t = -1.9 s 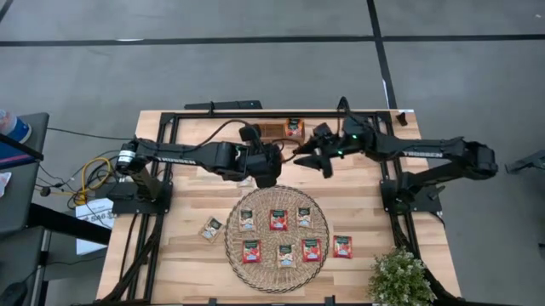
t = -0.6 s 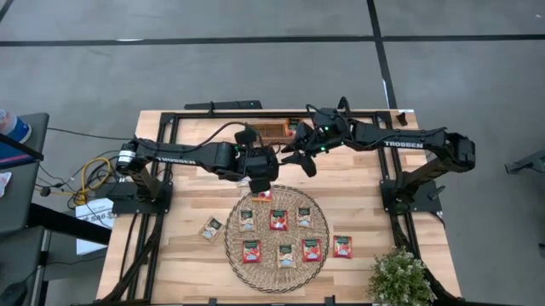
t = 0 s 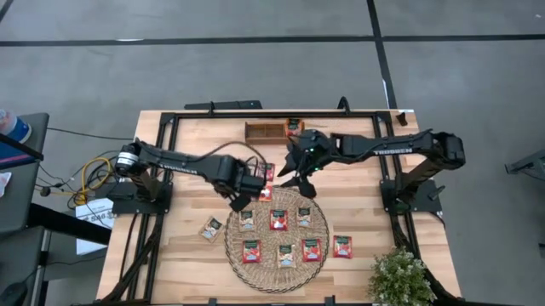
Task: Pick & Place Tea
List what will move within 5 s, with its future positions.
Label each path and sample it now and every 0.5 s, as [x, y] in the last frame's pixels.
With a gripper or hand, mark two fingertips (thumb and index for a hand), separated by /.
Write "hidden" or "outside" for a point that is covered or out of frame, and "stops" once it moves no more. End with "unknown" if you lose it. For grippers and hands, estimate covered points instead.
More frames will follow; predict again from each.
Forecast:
robot's left gripper: [222, 187]/[222, 187] [214, 201]/[214, 201] [202, 186]/[202, 186] stops
robot's right gripper: [281, 186]/[278, 177] [276, 186]/[274, 177] [264, 184]/[262, 175] [256, 189]/[255, 182] [255, 189]/[254, 181] [258, 187]/[257, 180] [256, 188]/[256, 181] [257, 190]/[257, 184] [258, 187]/[257, 182] stops

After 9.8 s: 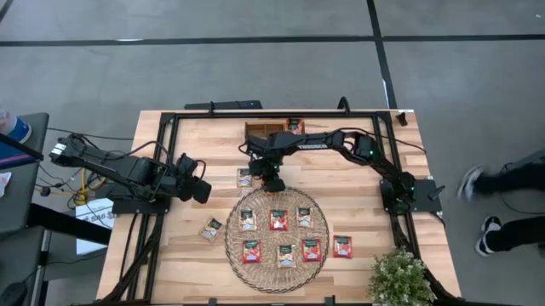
orange tea packet: [272, 184] [272, 184] [272, 184] [276, 182] [281, 179] [289, 176] [297, 173] [305, 170] [313, 169] stops
robot's right gripper: [267, 185]/[266, 182] [267, 183]/[267, 181] [267, 181]/[267, 181] [273, 180]/[272, 176] [274, 176]/[272, 173] [282, 185]/[280, 182] [292, 182]/[292, 179] [310, 173]/[310, 171] [313, 163]/[313, 162] [316, 166]/[315, 161] [315, 166]/[315, 158]

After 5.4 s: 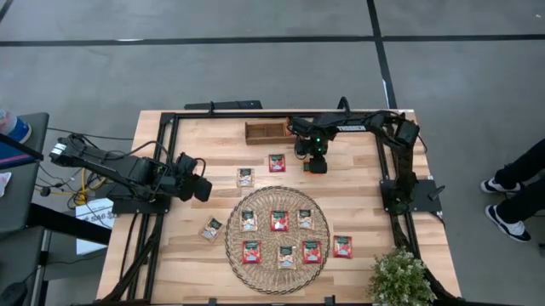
robot's right gripper: [315, 169]/[315, 162] [316, 167]/[317, 163] [317, 162]/[318, 162] [296, 137]/[296, 137] [291, 131]/[291, 131] [297, 124]/[297, 124] [297, 123]/[297, 123] [297, 122]/[297, 122] [296, 128]/[297, 128] [295, 126]/[297, 125] [293, 125]/[297, 124]

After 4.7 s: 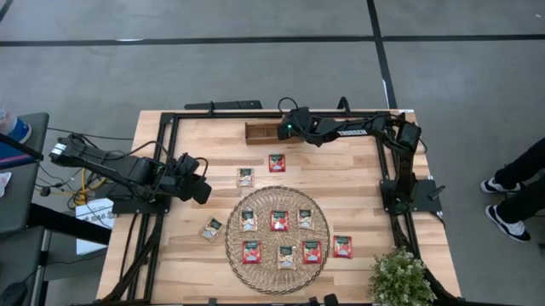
robot's right gripper: [293, 125]/[296, 124] [293, 126]/[298, 125] [292, 129]/[297, 128] [288, 125]/[294, 121] [290, 128]/[293, 126] [296, 127]/[298, 125] [286, 117]/[288, 115] [289, 122]/[291, 120] [293, 122]/[295, 120] [297, 122]/[298, 119] [297, 123]/[299, 116]

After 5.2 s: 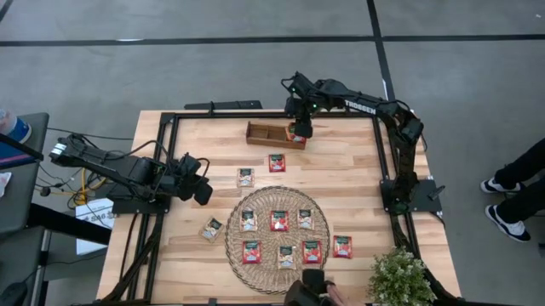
human hand: [321, 296]/[329, 286] [324, 296]/[330, 286] [324, 298]/[331, 288] [324, 299]/[330, 291] stops
robot's right gripper: [296, 124]/[297, 116] [298, 127]/[299, 120] [298, 129]/[299, 122] stops

